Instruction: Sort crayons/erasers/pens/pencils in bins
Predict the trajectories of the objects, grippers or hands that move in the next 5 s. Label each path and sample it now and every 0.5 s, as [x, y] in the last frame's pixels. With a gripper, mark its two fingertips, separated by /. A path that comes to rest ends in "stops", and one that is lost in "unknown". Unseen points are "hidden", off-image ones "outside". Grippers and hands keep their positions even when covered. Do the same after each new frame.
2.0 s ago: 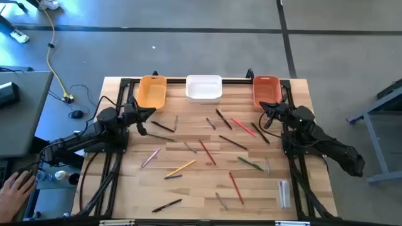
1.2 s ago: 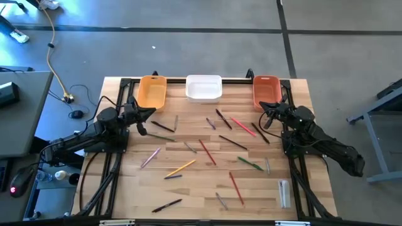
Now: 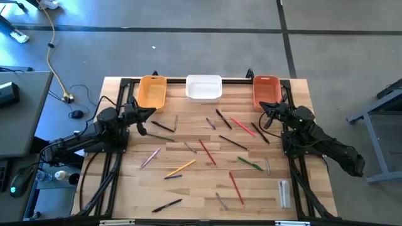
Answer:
robot's right gripper: [259, 103]/[259, 103] [259, 103]/[259, 103] [262, 99]/[262, 99] [257, 104]/[257, 104] [255, 107]/[255, 107] [248, 113]/[248, 113] [255, 124]/[257, 122] [253, 127]/[255, 125] [252, 131]/[257, 127] [259, 132]/[263, 128] [259, 133]/[262, 131]

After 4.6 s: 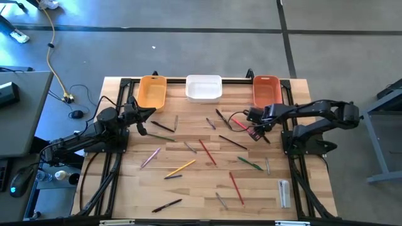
black pen: [260, 132] [260, 130] [259, 128] [259, 120] [262, 93] [266, 93] [266, 95] stops
robot's left gripper: [156, 109]/[156, 109] [156, 109]/[156, 109] [156, 109]/[156, 109] [156, 109]/[156, 109] [156, 109]/[156, 109] [156, 109]/[156, 109] [156, 109]/[156, 109] [156, 111]/[156, 111] [160, 115]/[160, 115] [165, 116]/[165, 116] [175, 128]/[175, 128]
robot's right gripper: [259, 132]/[263, 129] [260, 133]/[261, 132] [258, 130]/[259, 130] [254, 118]/[254, 117] [261, 92]/[261, 91] [265, 93]/[266, 92] [264, 95]/[265, 95] [263, 94]/[266, 92] [250, 80]/[251, 79] [237, 95]/[237, 95] [233, 105]/[233, 105]

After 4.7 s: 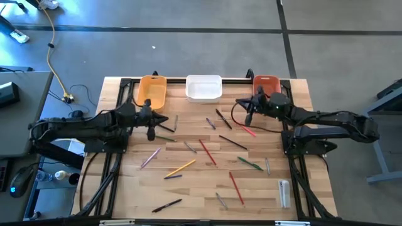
gray crayon: [190, 148] [190, 148] [190, 148] [190, 148] [190, 148] hidden hidden hidden hidden [153, 94] [153, 94]
robot's left gripper: [169, 119]/[169, 119] [181, 135]/[181, 135] [190, 146]/[190, 146] [194, 146]/[193, 149] [192, 146]/[190, 149] [189, 150]/[188, 150] [183, 138]/[182, 139] [172, 108]/[172, 109] [160, 90]/[160, 91] [156, 92]/[157, 93] [154, 92]/[156, 94]

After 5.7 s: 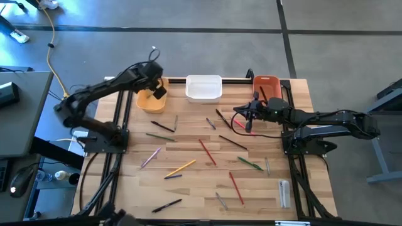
pink pencil: [243, 127] [243, 127] [243, 127] [243, 126] [243, 126] [242, 125] [243, 122] [239, 114] [219, 90] [202, 85] [202, 87]
robot's left gripper: [153, 80]/[154, 81] [169, 98]/[169, 98] [172, 112]/[172, 112] stops
robot's right gripper: [233, 109]/[233, 109] [234, 111]/[234, 111] [235, 113]/[235, 113] [240, 117]/[242, 114] [237, 123]/[239, 121] [237, 123]/[238, 121] [239, 122]/[239, 121] [231, 109]/[232, 109] [212, 86]/[212, 85] [196, 80]/[196, 79] [197, 84]/[198, 84]

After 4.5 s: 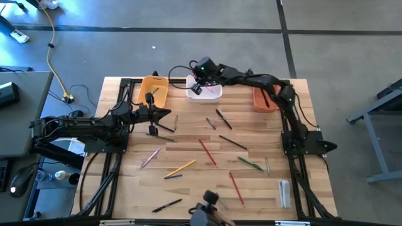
pink pencil: [202, 85] [202, 87] [202, 89] [202, 92] stops
robot's left gripper: [171, 111]/[171, 111] [171, 111]/[171, 111] [171, 109]/[171, 109] [171, 109]/[171, 109] [171, 108]/[171, 108] [171, 108]/[171, 108] [172, 100]/[172, 100] [170, 95]/[170, 95] [172, 101]/[172, 101] [174, 111]/[174, 111] [175, 120]/[175, 120]
robot's right gripper: [196, 80]/[196, 79] [197, 84]/[198, 84] [198, 86]/[198, 85] [198, 87]/[199, 85] [196, 86]/[196, 86] [209, 92]/[209, 92] [234, 78]/[234, 78] [234, 79]/[234, 79] [234, 81]/[234, 81] [223, 97]/[223, 97] [226, 119]/[226, 119]

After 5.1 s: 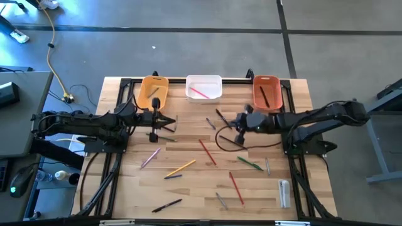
green pen: [250, 163] [250, 163] [250, 163] hidden [249, 163] [240, 142] [251, 102] [261, 89] [264, 93] [262, 95] [259, 96]
robot's left gripper: [175, 121]/[175, 121] [176, 126]/[176, 126] [176, 128]/[176, 128] [176, 128]/[176, 128] [176, 128]/[176, 128] [176, 128]/[176, 128] [176, 128]/[176, 128] [176, 129]/[176, 129] [176, 129]/[176, 129] [175, 131]/[175, 131] [175, 128]/[175, 128]
robot's right gripper: [229, 123]/[229, 123] [240, 146]/[241, 143] [248, 162]/[250, 158] [247, 163]/[249, 159] [246, 162]/[246, 162] [237, 138]/[237, 137] [250, 89]/[250, 89] [262, 89]/[262, 89] [261, 91]/[261, 91] [260, 90]/[263, 88] [253, 92]/[253, 92]

